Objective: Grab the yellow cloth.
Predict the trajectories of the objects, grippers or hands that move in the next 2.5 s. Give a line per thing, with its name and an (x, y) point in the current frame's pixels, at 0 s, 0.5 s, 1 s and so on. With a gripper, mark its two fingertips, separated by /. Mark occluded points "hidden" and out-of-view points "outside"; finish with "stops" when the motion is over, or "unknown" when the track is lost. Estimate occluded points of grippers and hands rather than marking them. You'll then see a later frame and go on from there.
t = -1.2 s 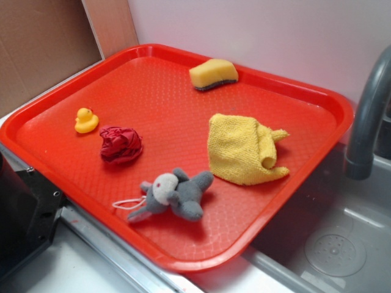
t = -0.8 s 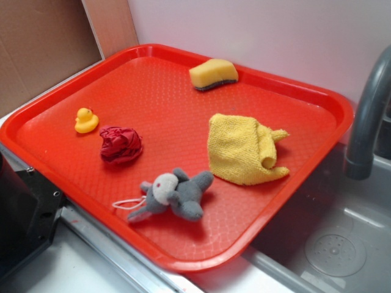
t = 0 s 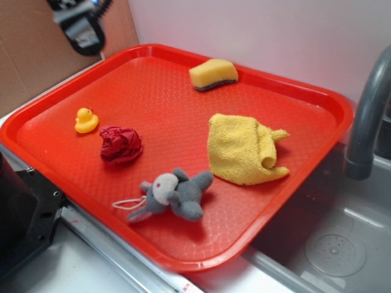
yellow cloth: (242, 150) (242, 150) (243, 151) (246, 153) (250, 154) (209, 92)
robot's right gripper: (101, 14)/(107, 44) (185, 57)/(179, 94) (230, 112)/(216, 144) (242, 148)/(230, 171) (237, 150)/(233, 162) (177, 76)/(180, 83)

